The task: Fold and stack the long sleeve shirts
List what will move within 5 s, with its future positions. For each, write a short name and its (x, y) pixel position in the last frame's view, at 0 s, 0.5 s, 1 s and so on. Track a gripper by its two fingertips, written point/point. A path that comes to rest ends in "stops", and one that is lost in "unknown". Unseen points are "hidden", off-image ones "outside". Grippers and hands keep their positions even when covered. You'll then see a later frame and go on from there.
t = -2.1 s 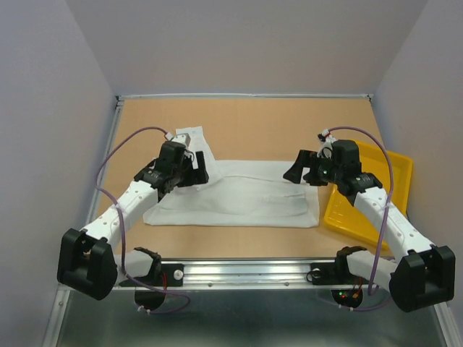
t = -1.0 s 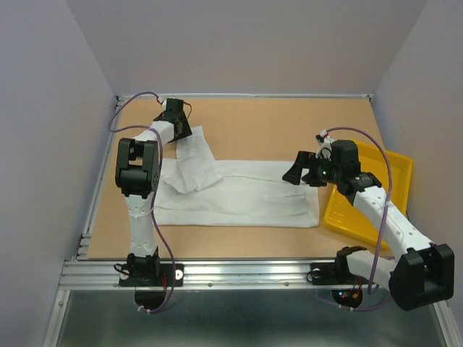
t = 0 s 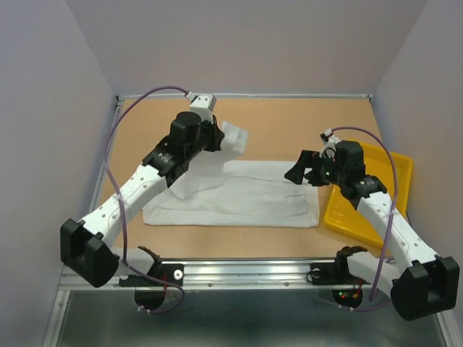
white long sleeve shirt: (231, 189) (230, 195) (231, 199) (231, 200) (231, 200) (229, 196) (227, 192) (226, 191) stops
robot's left gripper: (223, 135)/(223, 135) (260, 212)/(260, 212) (246, 200)/(264, 214) (178, 166)/(199, 162) (158, 168)/(176, 160) (151, 160)/(168, 151) (135, 139)/(156, 128) (133, 157)/(154, 146) stops
robot's right gripper: (284, 175)/(302, 176) (287, 177)/(305, 175) (269, 205)/(285, 198) (272, 208)/(289, 204) (270, 204)/(287, 201) (263, 193)/(281, 187) (243, 238)/(254, 224) (247, 255)/(254, 244) (252, 250)/(252, 250) (245, 264)/(245, 264) (232, 273)/(232, 273)

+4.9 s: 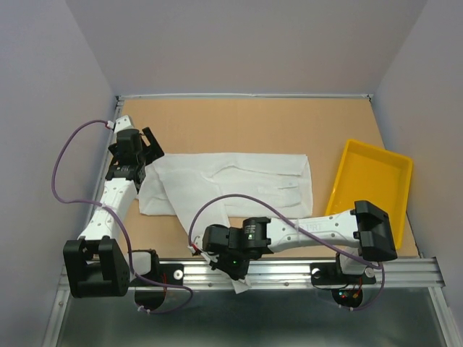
robot's left gripper: (135, 158)/(156, 148) (148, 159)/(166, 152) (157, 156)/(169, 151) (148, 159)/(163, 152) (147, 159)/(161, 152) (146, 158)/(161, 151) (139, 140)/(159, 130) (151, 171)/(170, 161) stops
robot's right gripper: (234, 278)/(234, 278) (217, 228)/(217, 228) (224, 202)/(224, 202) (251, 184)/(251, 184) (273, 171)/(273, 171) (279, 174)/(283, 175) (280, 168)/(293, 171) (280, 169)/(289, 173) (279, 170)/(287, 174) (276, 173)/(283, 176) (279, 168)/(279, 168)

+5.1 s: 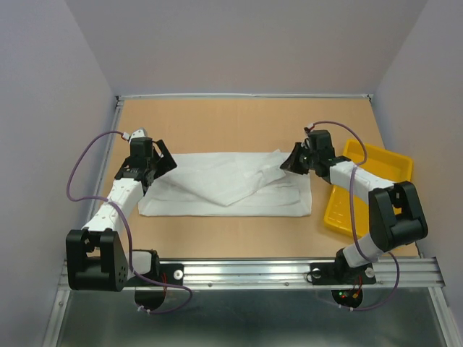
white long sleeve shirt: (225, 184) (225, 184) (225, 184) (225, 184) (225, 184) (224, 185) (223, 185) (220, 184) (220, 184) (220, 181) (218, 178)
robot's left gripper: (153, 172)/(172, 163) (153, 172)/(172, 163) (154, 172)/(173, 163) (186, 166)/(202, 158) (180, 173)/(191, 163) (166, 172)/(175, 160) (168, 169)/(178, 159) (167, 170)/(176, 159) (165, 163)/(179, 150) (174, 181)/(187, 172) (180, 155)/(195, 150)
robot's right gripper: (280, 167)/(280, 167) (290, 174)/(290, 174) (294, 181)/(295, 181) (285, 163)/(293, 167) (271, 165)/(277, 169) (276, 164)/(283, 168) (212, 180)/(218, 180) (215, 202)/(221, 202) (253, 175)/(261, 173) (274, 185)/(279, 183) (254, 213)/(259, 212)

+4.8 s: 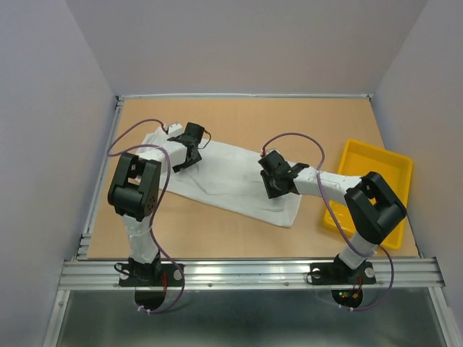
white long sleeve shirt: (219, 178) (216, 178) (218, 175) (219, 173) (220, 170) (221, 167) (221, 167) (223, 166) (226, 166) stops
robot's left gripper: (177, 168)/(190, 161) (190, 139)/(206, 137) (193, 134)/(213, 131) (181, 154)/(198, 149) (188, 145)/(205, 142) (194, 143)/(212, 140) (177, 187)/(195, 179) (186, 203)/(202, 195) (188, 215)/(203, 206) (190, 218)/(202, 211) (200, 224)/(210, 218)
robot's right gripper: (269, 196)/(274, 194) (230, 236)/(235, 234) (234, 203)/(242, 200) (256, 202)/(261, 200) (253, 220)/(257, 219) (245, 218)/(250, 218) (249, 205)/(254, 204) (253, 204)/(257, 203) (258, 197)/(269, 196) (259, 211)/(275, 214) (259, 217)/(271, 220)

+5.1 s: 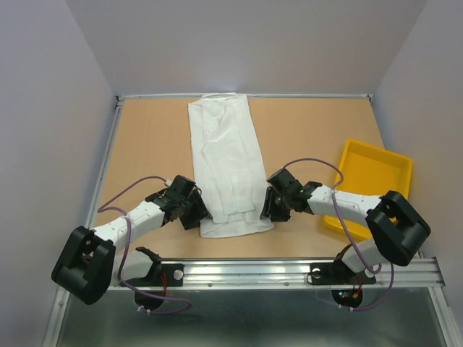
white long sleeve shirt: (229, 166) (229, 166) (229, 166) (228, 171) (225, 155) (223, 142) (222, 140) stops
robot's left gripper: (200, 225)/(211, 218) (200, 231)/(213, 223) (205, 230)/(205, 230) (204, 233)/(204, 233) (201, 188)/(201, 188) (189, 153)/(189, 153) (190, 142)/(190, 142) (189, 138)/(189, 138) (179, 129)/(195, 122) (171, 134)/(191, 124) (174, 160)/(195, 152)
robot's right gripper: (261, 217)/(269, 219) (266, 219)/(266, 219) (267, 218)/(267, 218) (267, 218)/(267, 218) (259, 183)/(259, 183) (251, 142)/(251, 142) (249, 134)/(249, 134) (246, 138)/(246, 138) (245, 129)/(259, 129) (241, 129)/(249, 127) (234, 152)/(238, 151)

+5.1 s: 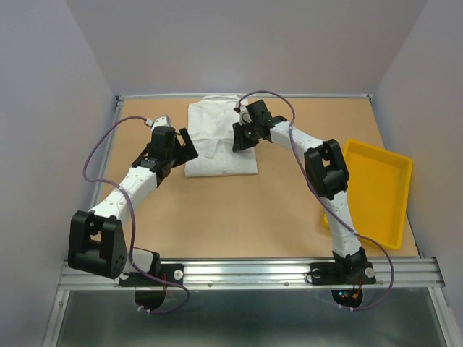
white long sleeve shirt: (221, 137) (221, 135) (221, 135) (221, 135) (221, 135) (221, 135) (221, 135) (222, 137) (231, 148) (242, 171) (242, 171)
robot's left gripper: (174, 159)/(195, 151) (174, 159)/(195, 151) (191, 161)/(208, 156) (203, 150)/(217, 147) (203, 127)/(217, 125) (192, 127)/(211, 123) (181, 161)/(199, 155) (176, 167)/(193, 159) (188, 177)/(197, 173) (195, 200)/(211, 193) (204, 165)/(213, 161)
robot's right gripper: (233, 150)/(237, 149) (234, 116)/(244, 114) (248, 131)/(263, 129) (259, 155)/(274, 153) (260, 157)/(276, 155) (258, 156)/(273, 155) (252, 163)/(262, 165) (251, 162)/(252, 163) (262, 184)/(262, 184) (269, 197)/(279, 201) (236, 146)/(243, 149)

